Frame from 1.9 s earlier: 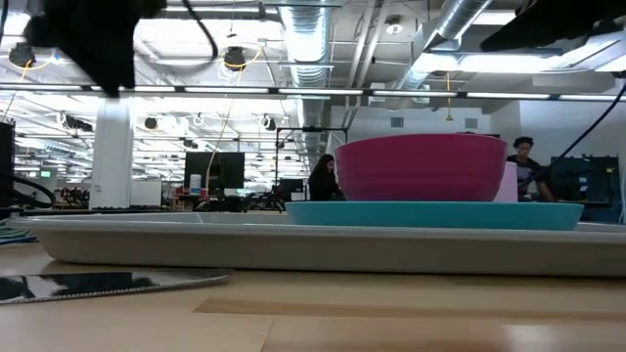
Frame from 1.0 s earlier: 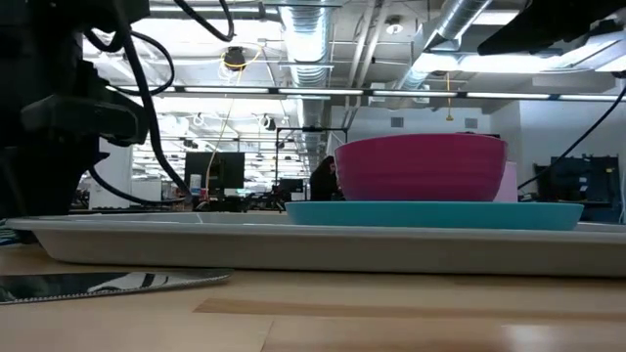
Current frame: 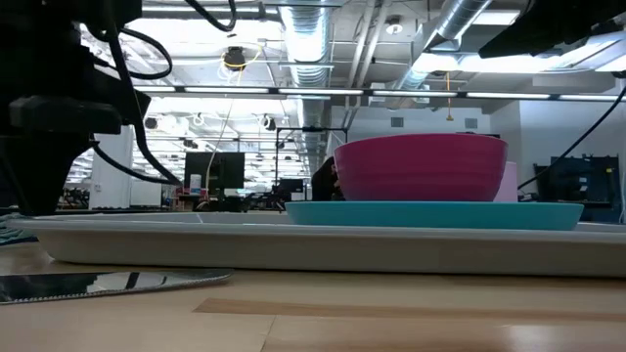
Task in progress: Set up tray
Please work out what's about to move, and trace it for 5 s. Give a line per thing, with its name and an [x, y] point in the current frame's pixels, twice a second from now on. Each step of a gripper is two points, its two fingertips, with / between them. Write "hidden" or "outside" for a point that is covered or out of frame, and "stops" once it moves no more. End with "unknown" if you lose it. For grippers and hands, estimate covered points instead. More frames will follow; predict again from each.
teal cloth napkin: [6, 230] [4, 231] [3, 233] [2, 233] [2, 232] [30, 228] [101, 218] [172, 207] [210, 209] [225, 219] [225, 219]
robot's left gripper: [28, 216]/[36, 223] [34, 215]/[40, 223] outside [28, 221]/[33, 237] [15, 228]/[22, 244] [20, 232]/[20, 233] [148, 135]/[149, 135] [204, 178]/[205, 178] [235, 195]/[240, 193] [260, 188]/[270, 182] [238, 196]/[240, 197]

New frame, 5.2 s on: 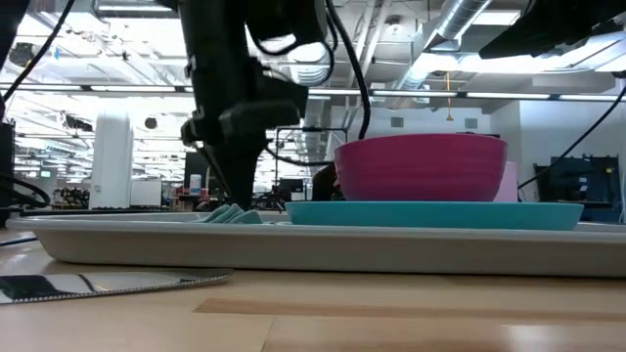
robot's left gripper: [245, 211]/[245, 212] [227, 229]/[227, 229] [236, 224]/[236, 224] [242, 230]/[242, 230] [249, 227]/[249, 227] [251, 227]/[251, 227] [252, 226]/[252, 226] [260, 226]/[260, 226] [255, 240]/[255, 240] [259, 230]/[259, 230] [258, 230]/[258, 230]

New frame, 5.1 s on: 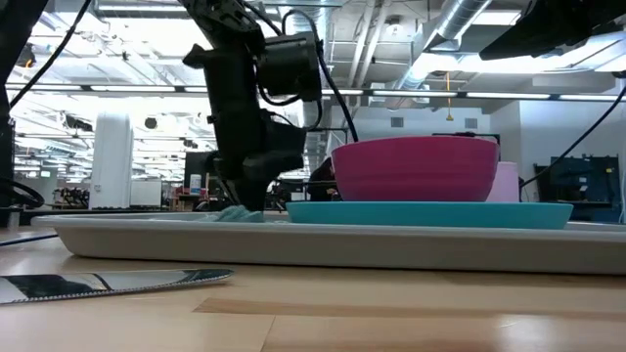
beige tray: [344, 242] [344, 242] [344, 242] [344, 242] [344, 242] [344, 242] [344, 242] [347, 242] [360, 242] stops
turquoise plate: [429, 216] [429, 216] [429, 216] [429, 216] [429, 216] [429, 216] [429, 216] [432, 216] [442, 216] stops
magenta bowl: [415, 175] [415, 175] [415, 175] [415, 175] [415, 175] [415, 175] [415, 175] [418, 175] [427, 176] stops
metal fork: [27, 241] [27, 241] [27, 241] [28, 241] [28, 242] [29, 244] [31, 244] [31, 244] [41, 242] [41, 240] [93, 191]
robot's left gripper: [258, 229]/[258, 229] [253, 163]/[253, 163] [102, 130]/[102, 130] [6, 167]/[12, 170] [19, 202]/[40, 210] [16, 235]/[38, 243] [19, 224]/[43, 229] [13, 228]/[35, 233] [51, 246]/[72, 251] [63, 248]/[73, 251] [88, 191]/[89, 191]
robot's right gripper: [481, 59]/[481, 59] [482, 61]/[482, 61] [478, 58]/[478, 58] [455, 50]/[455, 50] [447, 59]/[447, 59] [444, 65]/[444, 65] stops

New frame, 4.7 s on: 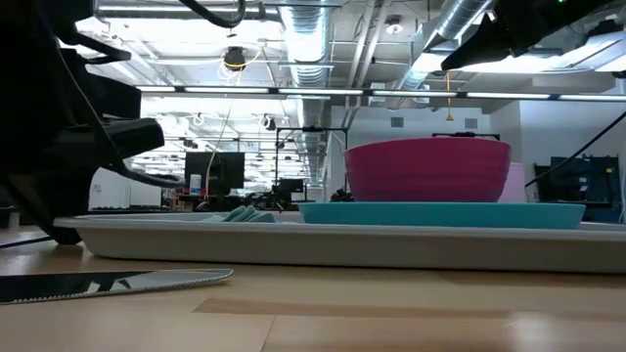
metal fork: [41, 240] [127, 159] [211, 186] [202, 209] [200, 221] [200, 223] [202, 224] hidden hidden hidden hidden
robot's left gripper: [72, 248]/[74, 248] [159, 159]/[160, 159] [232, 181]/[232, 181] [222, 207]/[222, 207] [220, 207]/[225, 207] [218, 208]/[222, 208] [225, 217]/[229, 217] [238, 219]/[242, 219] [241, 213]/[248, 214] [201, 154]/[210, 157] outside

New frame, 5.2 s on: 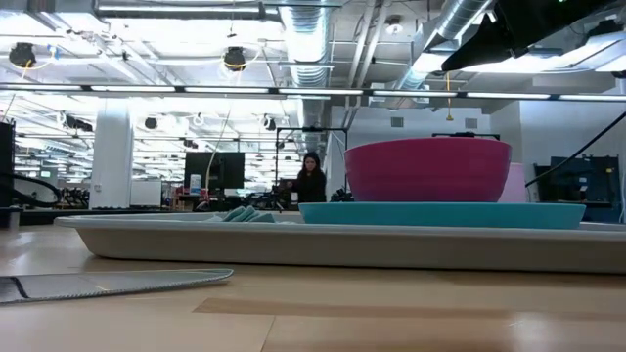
green-handled spoon: hidden hidden hidden hidden hidden hidden [3, 225] [92, 194] [187, 191] [219, 209] [208, 212]
robot's left gripper: outside outside outside outside outside outside outside [123, 163]/[123, 162] [245, 165]/[245, 165] [247, 205]/[247, 205] [243, 207]/[243, 207]

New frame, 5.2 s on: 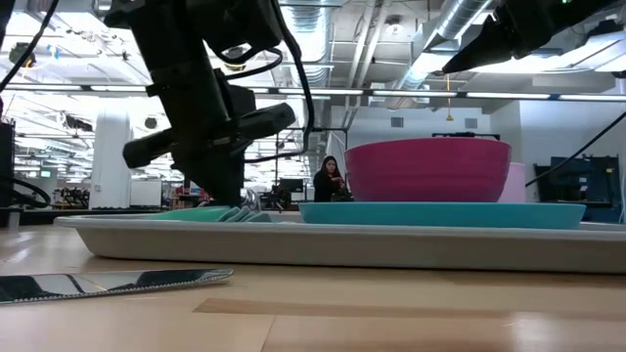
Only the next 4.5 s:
green-handled spoon: [203, 213] [199, 213] [215, 222] [216, 222] [217, 222] [221, 221] [217, 204] [219, 212] [220, 219] [221, 222]
robot's left gripper: [238, 211]/[238, 211] [231, 212]/[232, 212] [237, 215]/[250, 213] [241, 215]/[253, 214] [251, 237]/[263, 237] [262, 232]/[264, 231] [253, 211]/[255, 211] [248, 211]/[261, 210] [245, 213]/[259, 212] [221, 115]/[228, 114]

